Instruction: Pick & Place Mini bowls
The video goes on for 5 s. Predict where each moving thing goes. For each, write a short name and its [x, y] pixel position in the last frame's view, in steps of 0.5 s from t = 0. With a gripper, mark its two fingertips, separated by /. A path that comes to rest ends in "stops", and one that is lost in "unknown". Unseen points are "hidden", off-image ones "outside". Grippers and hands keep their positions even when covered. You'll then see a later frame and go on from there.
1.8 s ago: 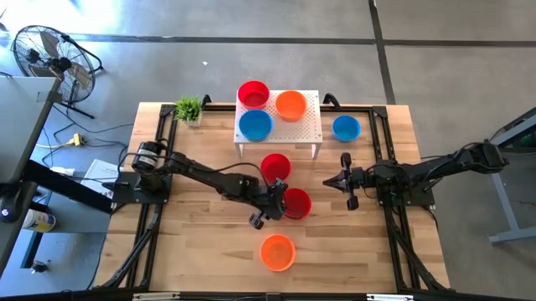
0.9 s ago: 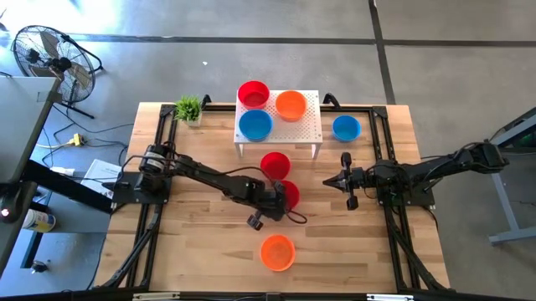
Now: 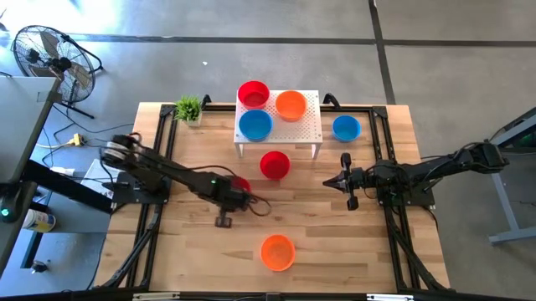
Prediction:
red mini bowl: [236, 189] [225, 186] [224, 186] [226, 186] [223, 166] [236, 124] [254, 76] [253, 83] [253, 89] [252, 95] [252, 95]
robot's left gripper: [235, 206]/[235, 206] [227, 202]/[228, 206] [229, 198]/[229, 204] [228, 201]/[228, 202] [223, 188]/[223, 188] [225, 130]/[225, 130] [257, 90]/[257, 90] [257, 96]/[257, 96] [257, 103]/[257, 103] [255, 108]/[255, 108] [256, 101]/[257, 106]

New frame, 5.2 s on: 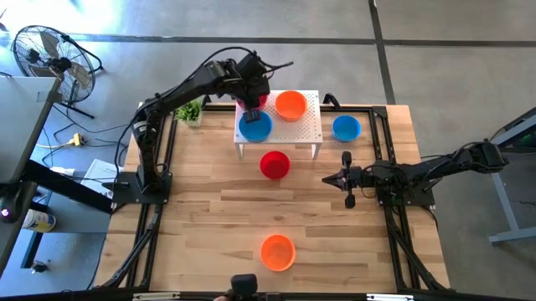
blue mini bowl: [346, 128] [346, 128] [346, 128] [346, 128] [346, 128] [346, 128] [346, 128] [346, 128] [345, 139] [343, 166] [317, 191]
robot's left gripper: [258, 98]/[259, 103] [264, 95]/[264, 96] [253, 104]/[253, 105] [246, 120]/[247, 120] [233, 120]/[233, 120] [226, 117]/[226, 117] [227, 119]/[227, 119] [227, 120]/[227, 120] stops
robot's right gripper: [322, 180]/[322, 180] [322, 180]/[322, 180] [322, 178]/[322, 178] [322, 164]/[323, 163] [341, 141]/[347, 137] [360, 129]/[368, 130] [359, 129]/[365, 131] [353, 133]/[357, 134] [356, 139]/[357, 139] [353, 162]/[353, 162] [325, 184]/[325, 184]

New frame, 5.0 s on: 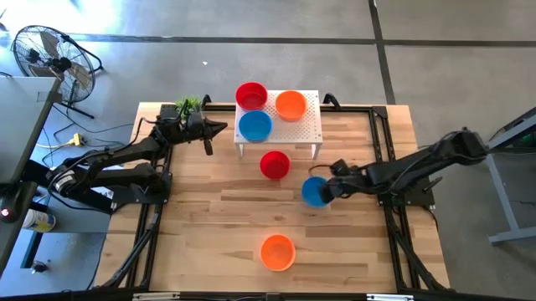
blue mini bowl: [317, 191] [290, 196] [277, 196] [277, 197] [277, 197] [277, 197] [277, 197] [278, 197] [278, 196] stops
robot's left gripper: [228, 124]/[228, 124] [228, 127]/[228, 127] [227, 128]/[227, 128] [238, 147]/[238, 148] [249, 179]/[249, 179] [265, 193]/[265, 193] [273, 201]/[272, 204] [279, 204]/[276, 214] [276, 204]/[274, 214] [276, 208]/[275, 213] [275, 211]/[275, 211]
robot's right gripper: [325, 184]/[325, 184] [297, 186]/[297, 186] [283, 187]/[285, 184] [301, 187]/[301, 186] [321, 185]/[321, 185] [322, 182]/[322, 182] [322, 179]/[322, 179] stops

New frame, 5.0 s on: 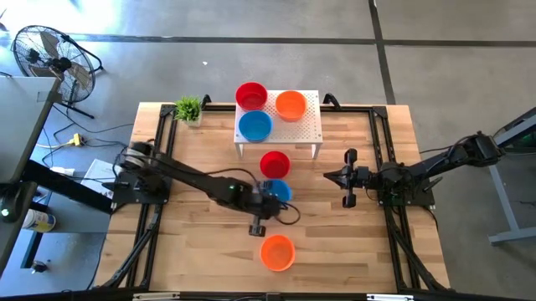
blue mini bowl: [276, 193] [259, 149] [251, 111] [255, 122] stops
robot's left gripper: [275, 211]/[275, 211] [265, 165]/[265, 165] [259, 127]/[259, 127] [260, 133]/[260, 133] [261, 133]/[261, 134] [260, 130]/[261, 135] [270, 160]/[270, 161] [275, 181]/[275, 182] [277, 184]/[277, 184] [274, 173]/[274, 179] [272, 172]/[272, 180]

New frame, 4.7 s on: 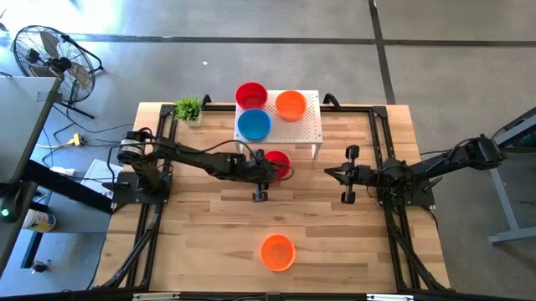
red mini bowl: [276, 165] [271, 168] [267, 171] [262, 174] [230, 179] [214, 171] [213, 164] stops
robot's left gripper: [273, 173]/[273, 181] [271, 171]/[272, 179] [270, 173]/[271, 180] [264, 187]/[264, 188] [231, 198]/[231, 198] [217, 185]/[217, 185] [220, 176]/[222, 179] [210, 164]/[214, 170] [200, 152]/[205, 156] [203, 149]/[207, 152] [206, 153]/[209, 157]

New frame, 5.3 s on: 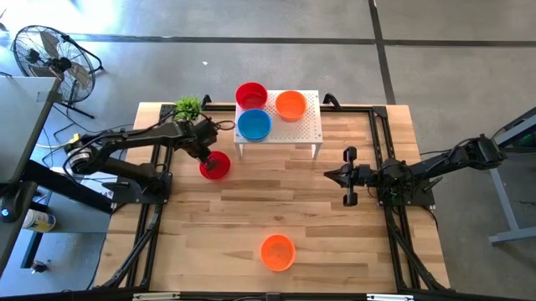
red mini bowl: [214, 166] [205, 117] [225, 78] [246, 79] [252, 89] [252, 94] stops
blue mini bowl: [254, 124] [254, 124] [254, 124] [254, 124] [254, 124] [254, 124] [254, 124] [254, 124] [241, 136] [235, 158] [251, 193]
blue mini bowl: [254, 126] [254, 126] [254, 126] [254, 126] [254, 126] [254, 126] [254, 126] [254, 126] [242, 138] [236, 160] [251, 194]
robot's left gripper: [207, 154]/[208, 154] [193, 112]/[193, 112] [211, 77]/[211, 77] [235, 79]/[235, 79] [239, 87]/[239, 87] [238, 88]/[240, 88] [234, 82]/[236, 83] [244, 108]/[244, 108] [237, 154]/[237, 154] [237, 150]/[237, 150] [239, 155]/[239, 155]
robot's right gripper: [325, 174]/[325, 174] [325, 174]/[325, 174] [325, 174]/[325, 174] [325, 174]/[325, 174] [325, 174]/[325, 174] [324, 174]/[324, 174] [324, 174]/[324, 174] [323, 175]/[323, 175] [316, 178]/[316, 178] [310, 195]/[311, 189] [311, 199]/[312, 193]

